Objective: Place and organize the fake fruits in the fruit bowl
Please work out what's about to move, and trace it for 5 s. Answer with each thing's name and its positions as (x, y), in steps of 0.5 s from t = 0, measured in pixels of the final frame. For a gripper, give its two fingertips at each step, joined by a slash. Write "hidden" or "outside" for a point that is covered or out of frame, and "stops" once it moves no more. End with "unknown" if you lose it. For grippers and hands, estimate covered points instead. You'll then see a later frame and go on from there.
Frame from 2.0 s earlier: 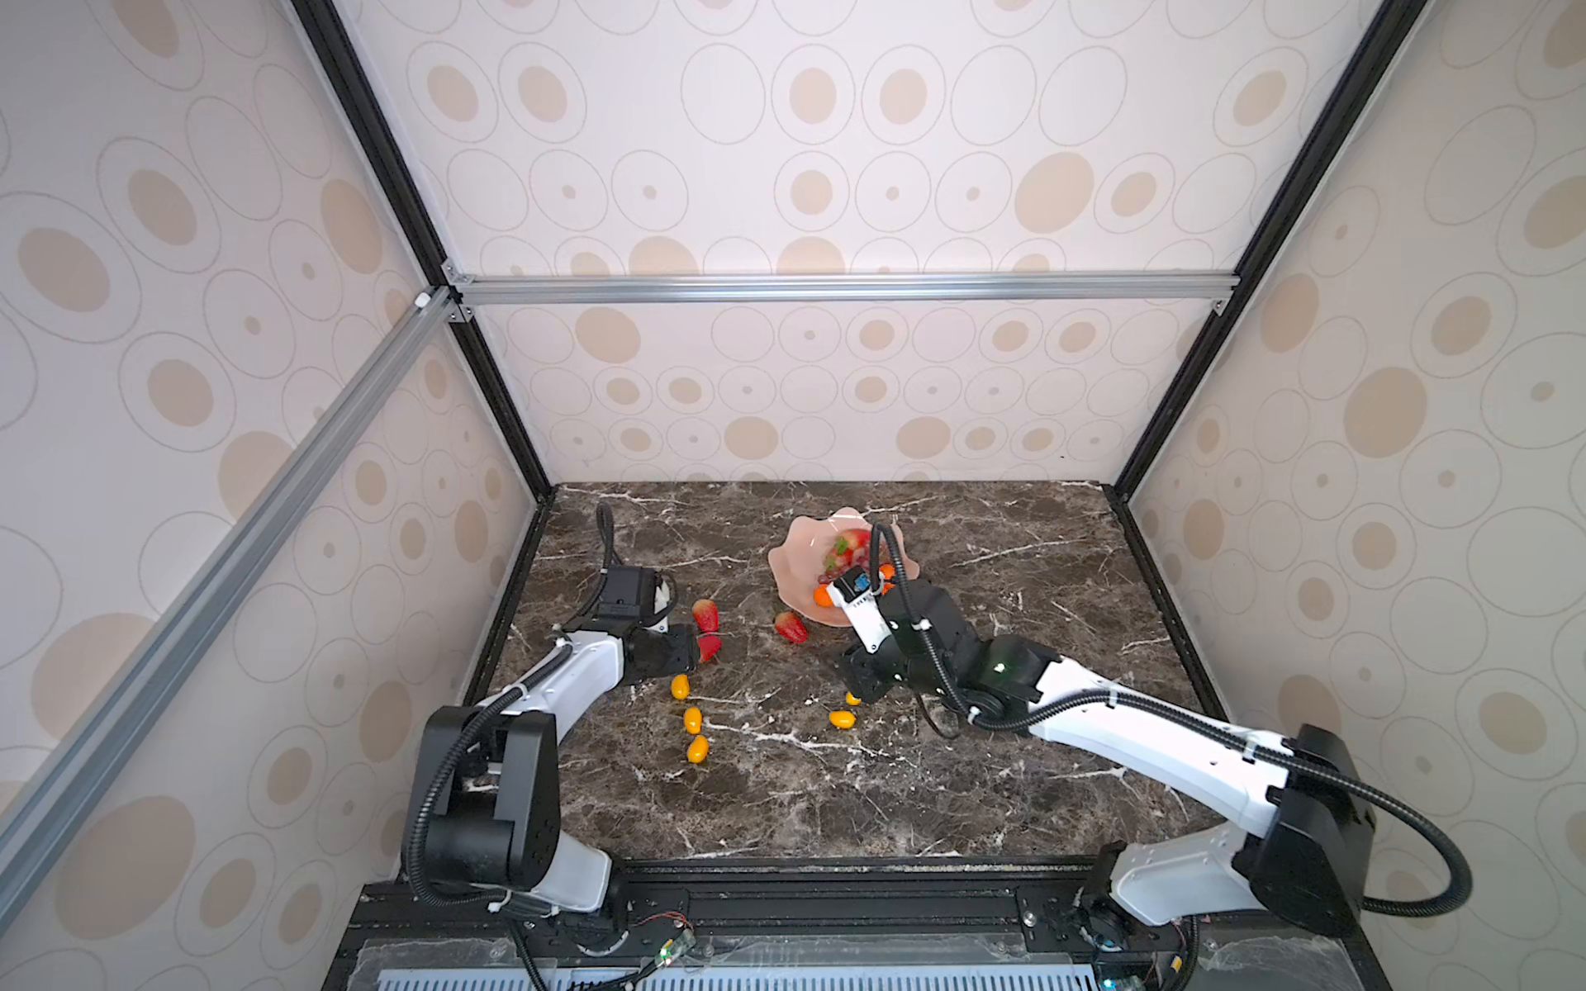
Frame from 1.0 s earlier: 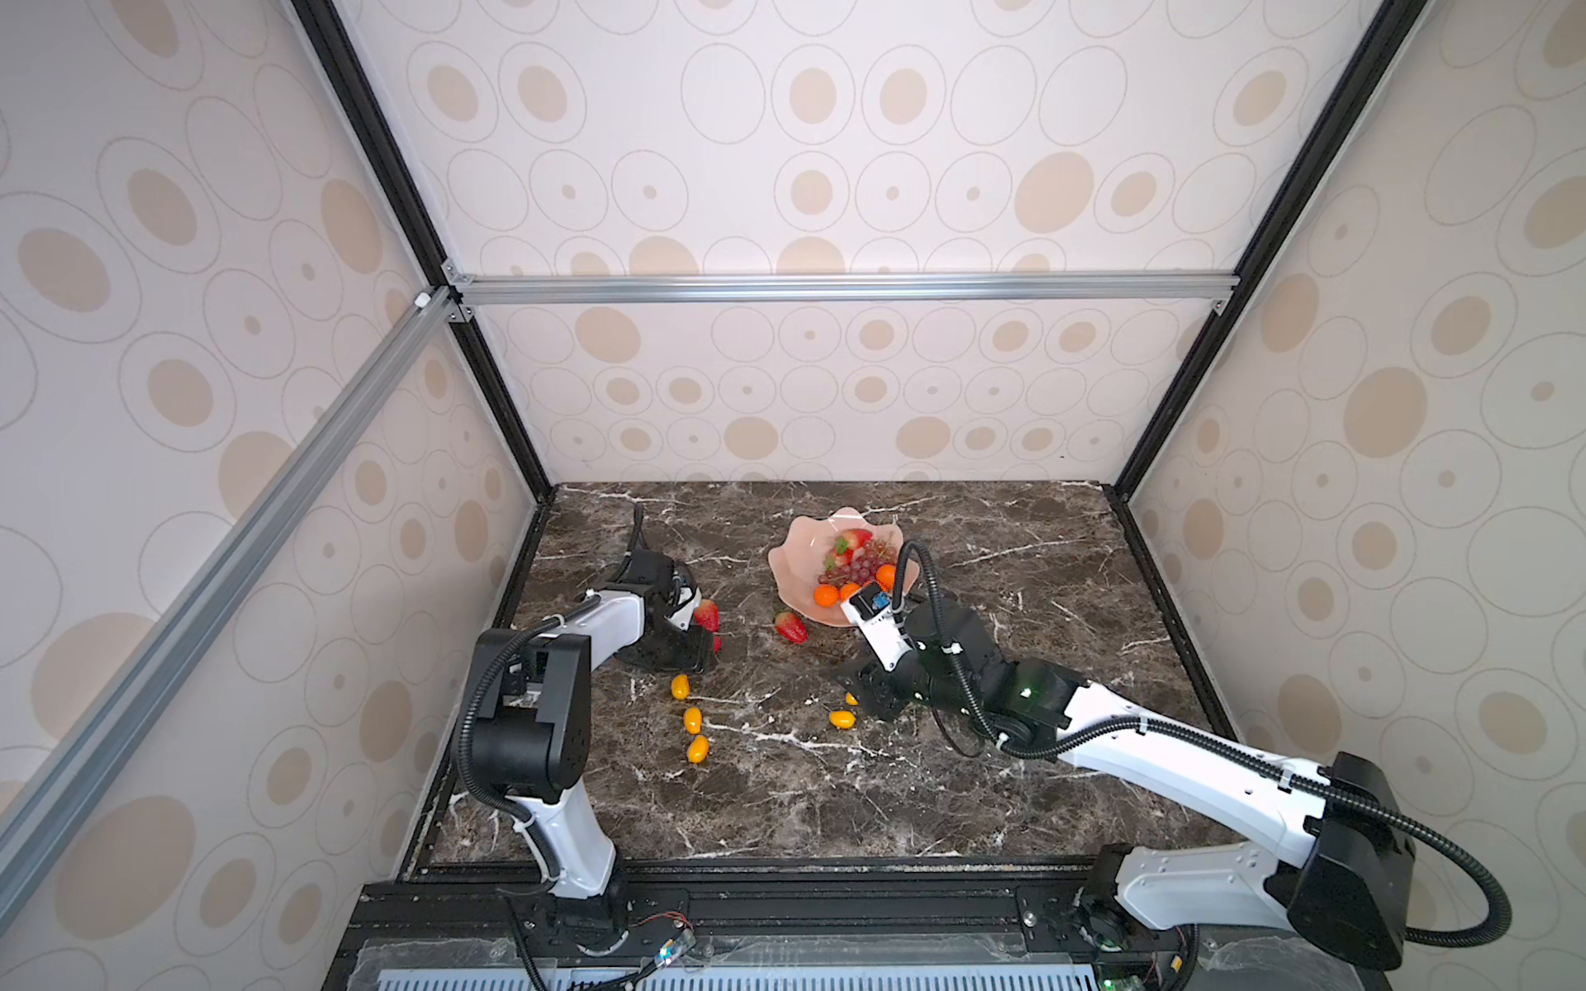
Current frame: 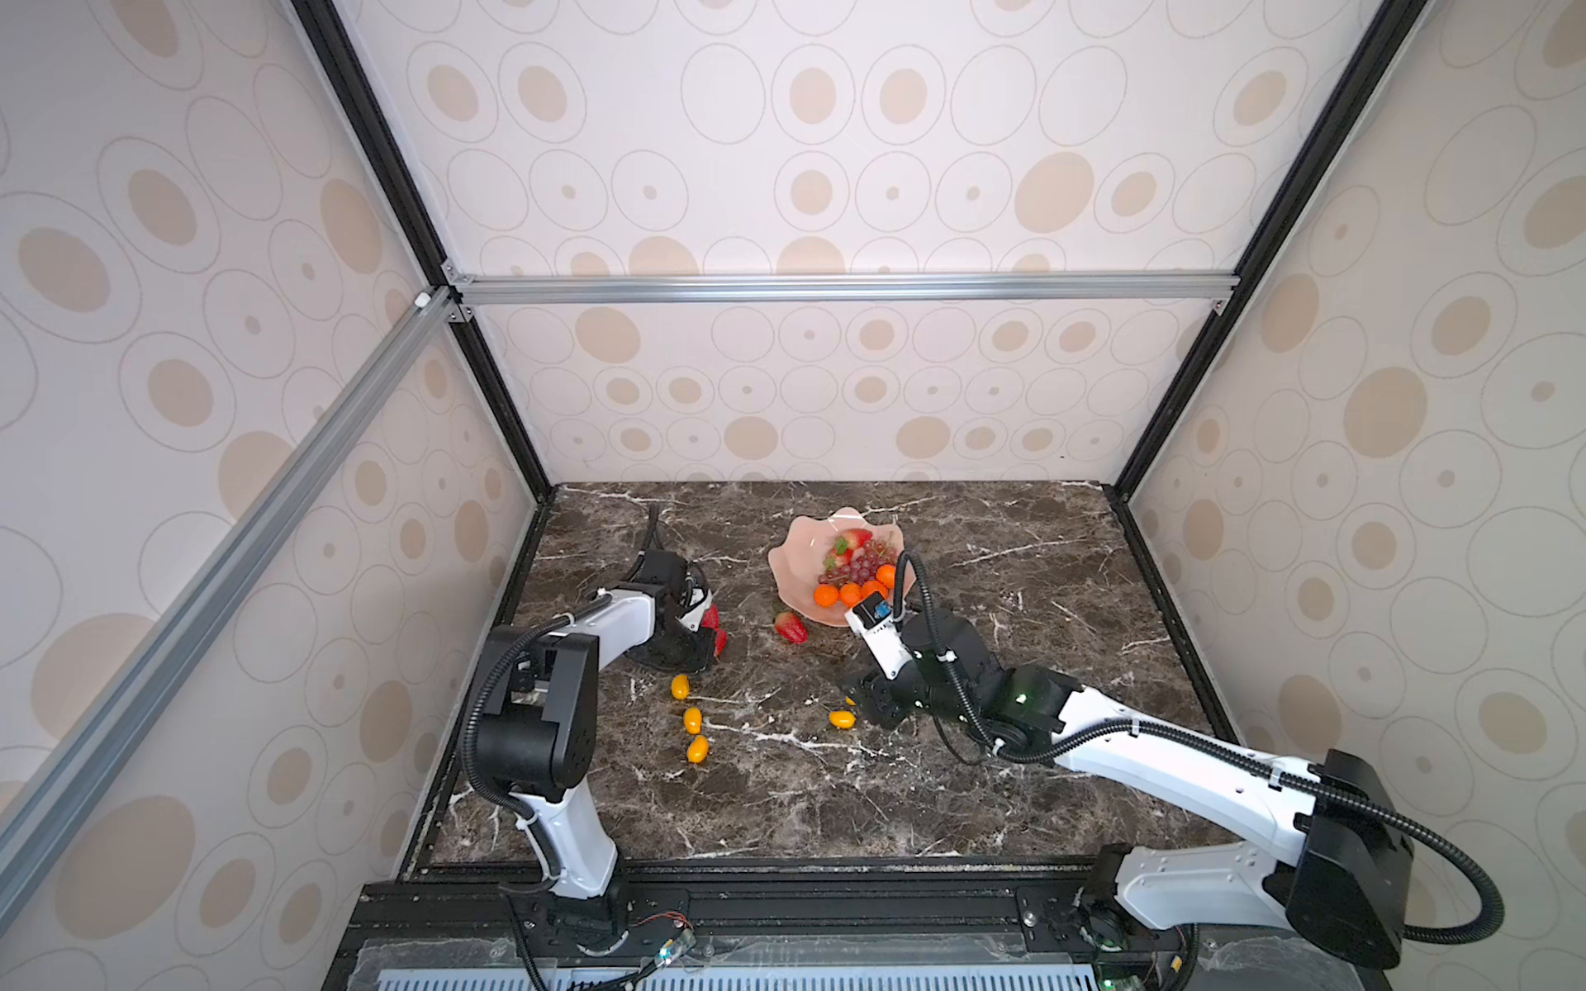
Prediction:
red strawberry: (714, 644) (719, 642) (720, 633) (720, 569) (787, 548) (810, 538) (822, 545) (825, 554) stops
robot's left gripper: (699, 666)/(712, 667) (707, 667)/(712, 667) (707, 657)/(710, 657) (710, 590)/(713, 591) (785, 567)/(787, 568) (801, 555)/(803, 556) (811, 563)/(813, 563) (809, 572)/(821, 575) (779, 548)/(807, 556) (737, 599)/(764, 602) (747, 595)/(768, 597)
robot's right gripper: (837, 681)/(863, 659) (850, 681)/(877, 661) (865, 667)/(895, 650) (918, 630)/(953, 627) (939, 630)/(969, 632) (944, 641)/(974, 643) (946, 641)/(976, 643) (948, 644)/(977, 646) (937, 656)/(967, 657) (874, 669)/(905, 656) (898, 653)/(931, 640)

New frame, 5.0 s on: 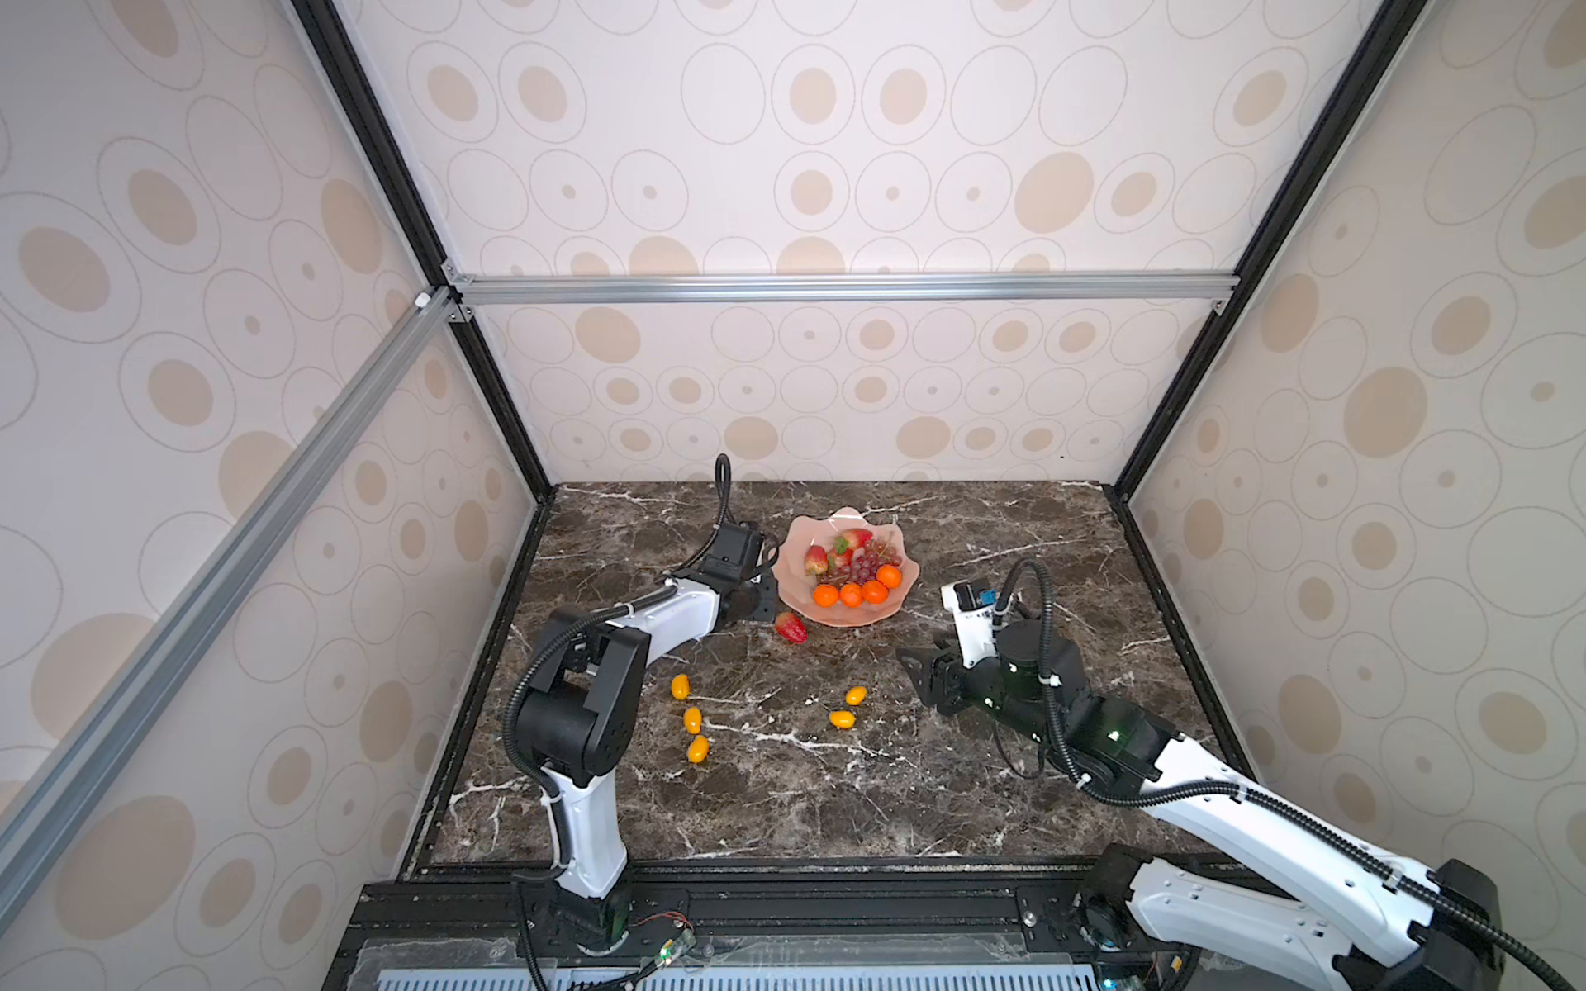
robot's left gripper: (748, 595)/(770, 597) (755, 596)/(780, 597) (759, 606)/(782, 607) (758, 612)/(776, 613) (759, 613)/(779, 615) (760, 639)/(788, 645) (767, 637)/(794, 645) (775, 638)/(793, 643) (778, 644)/(785, 646) (770, 648)/(772, 649) (765, 603)/(767, 604)

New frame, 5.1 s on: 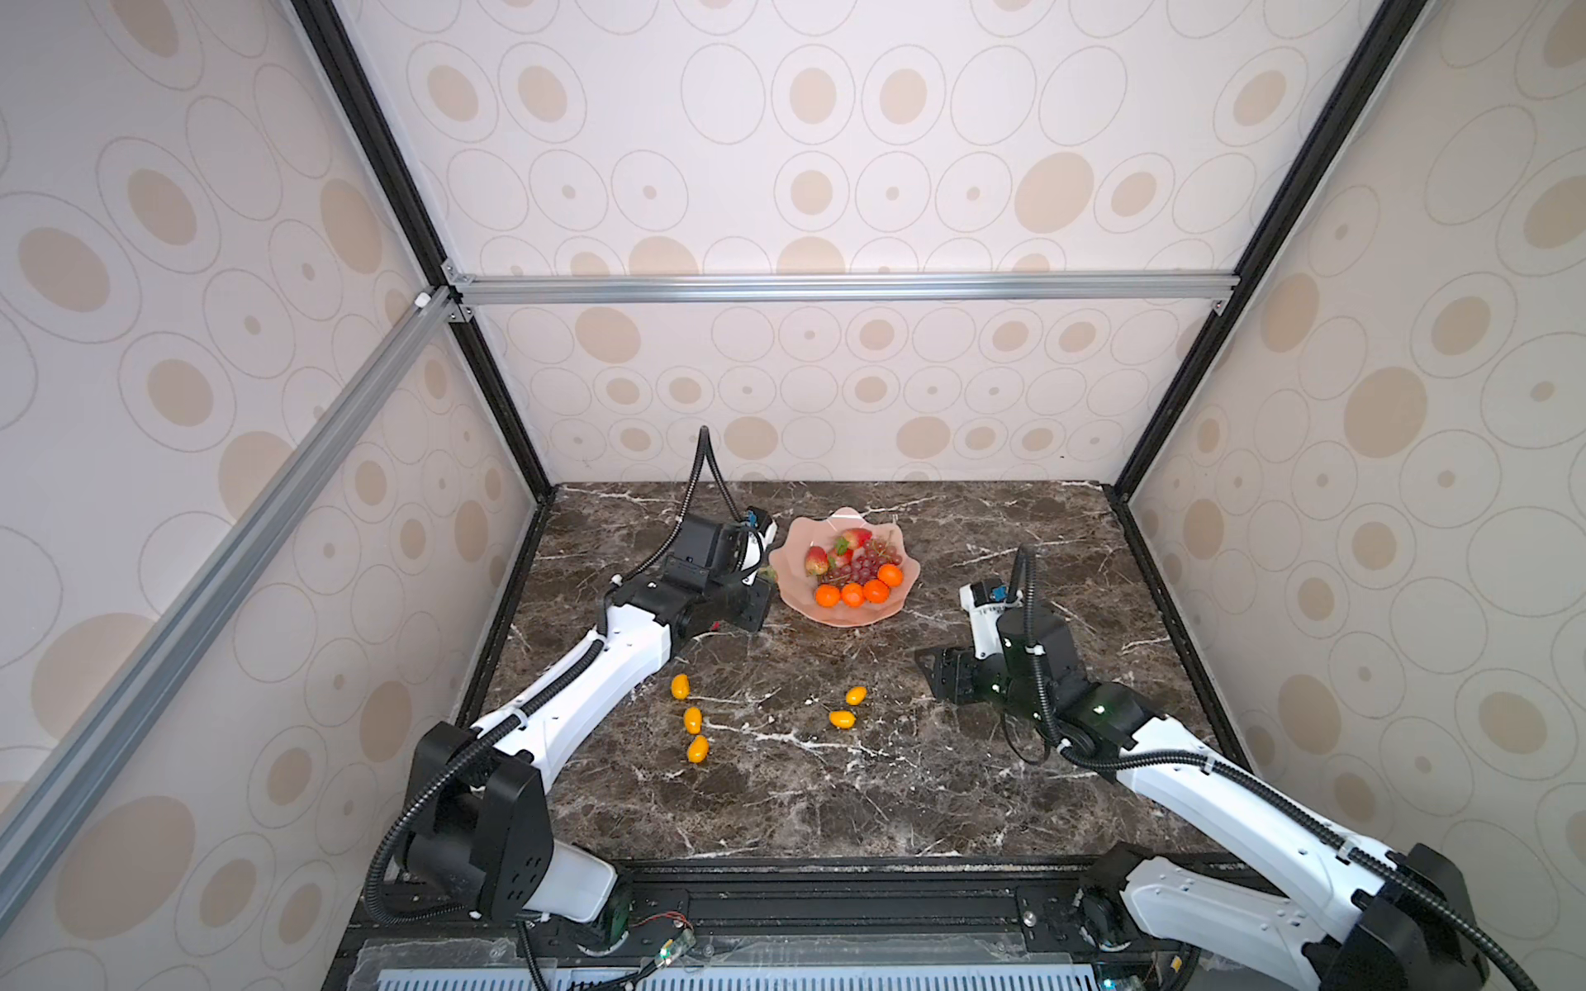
red strawberry: hidden (786, 545) (815, 538) stops
robot's left gripper: (765, 591)/(768, 592) (791, 549)/(794, 550) (819, 538)/(821, 539) (827, 537)/(830, 538) (831, 535)/(833, 536) (829, 541)/(833, 543) (815, 542)/(832, 550) (757, 543)/(791, 552) (677, 580)/(738, 579) (619, 616)/(674, 603) (646, 603)/(687, 598)
robot's right gripper: (918, 654)/(955, 649) (899, 622)/(934, 621) (915, 607)/(951, 609) (923, 607)/(960, 609) (925, 609)/(962, 611) (926, 610)/(963, 612) (929, 612)/(967, 613) (907, 626)/(945, 623) (829, 631)/(867, 621) (761, 634)/(797, 618) (739, 625)/(775, 608)

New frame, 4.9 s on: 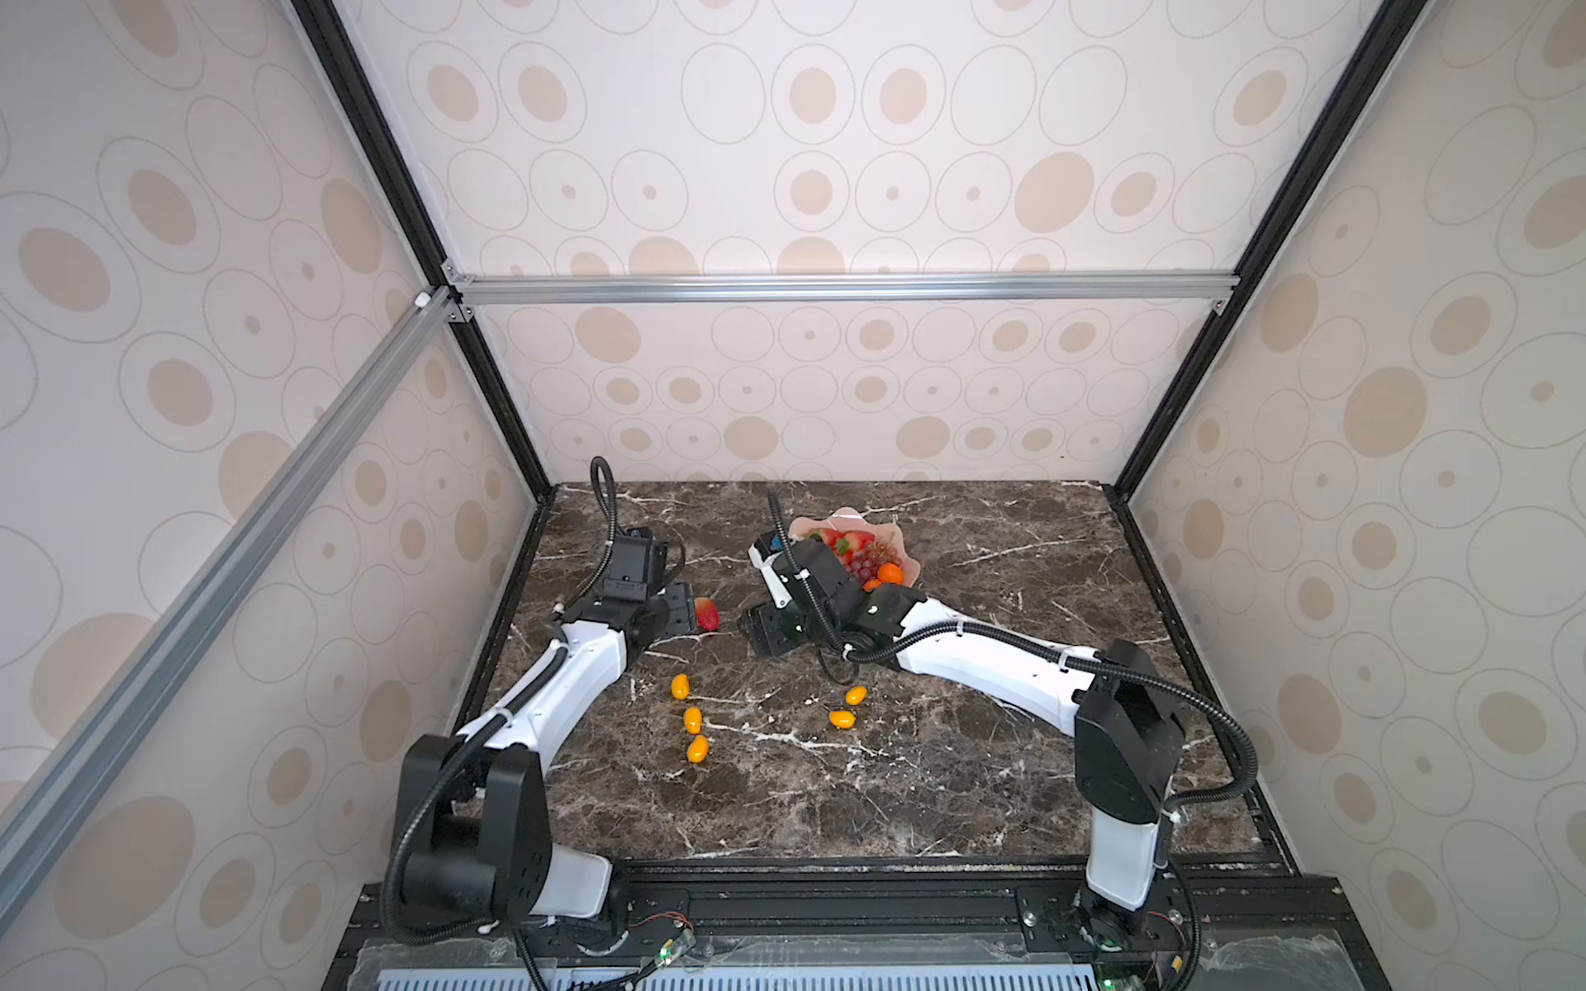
red strawberry: (706, 614) (706, 614) (706, 614) (706, 614) (706, 614) (705, 614) (718, 599) (752, 561) hidden hidden hidden
robot's left gripper: (639, 610)/(684, 603) (670, 580)/(694, 575) (680, 580)/(701, 574) (684, 590)/(702, 584) (691, 590)/(702, 586) (697, 588)/(699, 587) (699, 578)/(701, 578) (740, 518)/(742, 517) (813, 510)/(815, 512) (832, 534)/(833, 536) (833, 546)/(834, 548)
robot's right gripper: (737, 624)/(773, 607) (791, 634)/(829, 616) (816, 642)/(855, 624) (818, 644)/(856, 626) (817, 645)/(855, 627) (815, 645)/(853, 628) (824, 640)/(864, 624) (893, 617)/(934, 613) (936, 621)/(978, 623) (953, 624)/(995, 627) (957, 631)/(999, 634)

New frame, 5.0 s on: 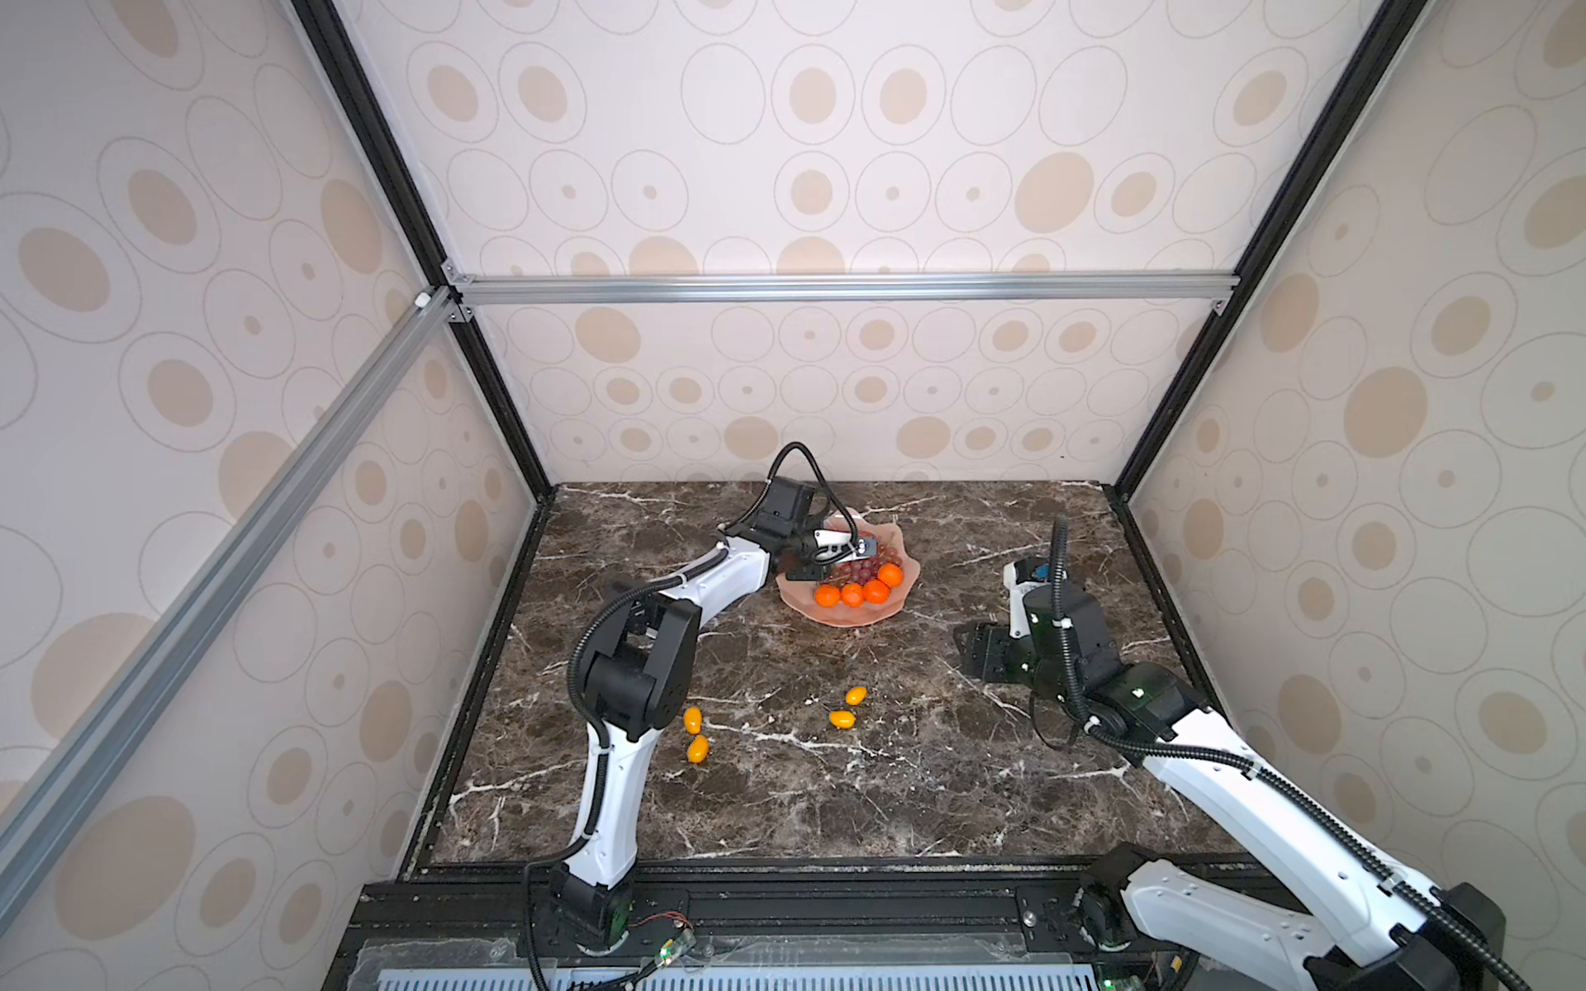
robot's left gripper: (833, 546)/(834, 549) (839, 546)/(839, 549) (843, 536)/(842, 548) (850, 518)/(852, 549) (791, 481)/(840, 526) (711, 581)/(775, 591) (737, 658)/(789, 662) (742, 657)/(794, 660) (744, 656)/(795, 659) (739, 655)/(792, 655) (723, 644)/(778, 636)
robot's right gripper: (957, 631)/(999, 634) (960, 633)/(1002, 637) (958, 637)/(999, 640) (953, 640)/(993, 642) (888, 647)/(925, 642) (847, 669)/(884, 667) (838, 680)/(870, 682) (840, 688)/(868, 690) stops

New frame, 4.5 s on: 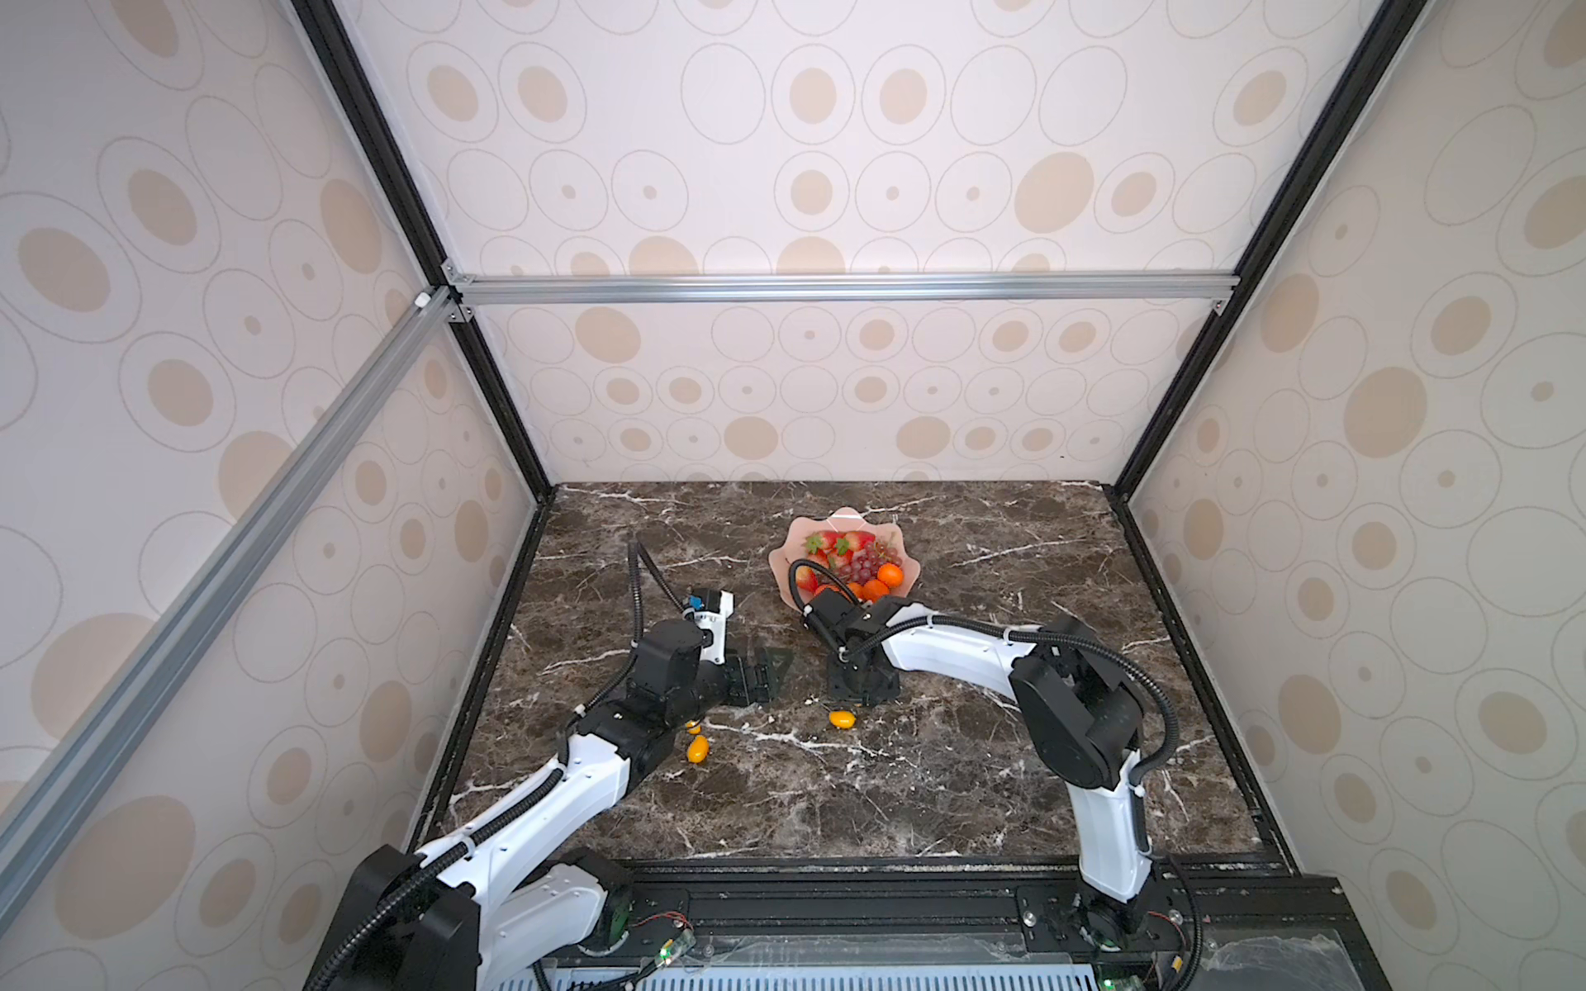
robot's left gripper: (739, 655)/(792, 655) (723, 644)/(778, 635) (742, 627)/(794, 622) (750, 611)/(801, 605) (751, 608)/(801, 601) (753, 606)/(803, 598) (753, 610)/(802, 602) (754, 607)/(803, 599) (731, 624)/(785, 620) (737, 686)/(790, 687) (745, 714)/(796, 717)
robot's right gripper: (844, 693)/(860, 693) (850, 690)/(866, 691) (844, 659)/(861, 659) (846, 603)/(862, 605) (842, 583)/(857, 585) (834, 577)/(849, 578) (831, 607)/(845, 607) (823, 606)/(847, 606) (834, 605)/(863, 599) (840, 708)/(852, 677) (843, 739)/(844, 705)

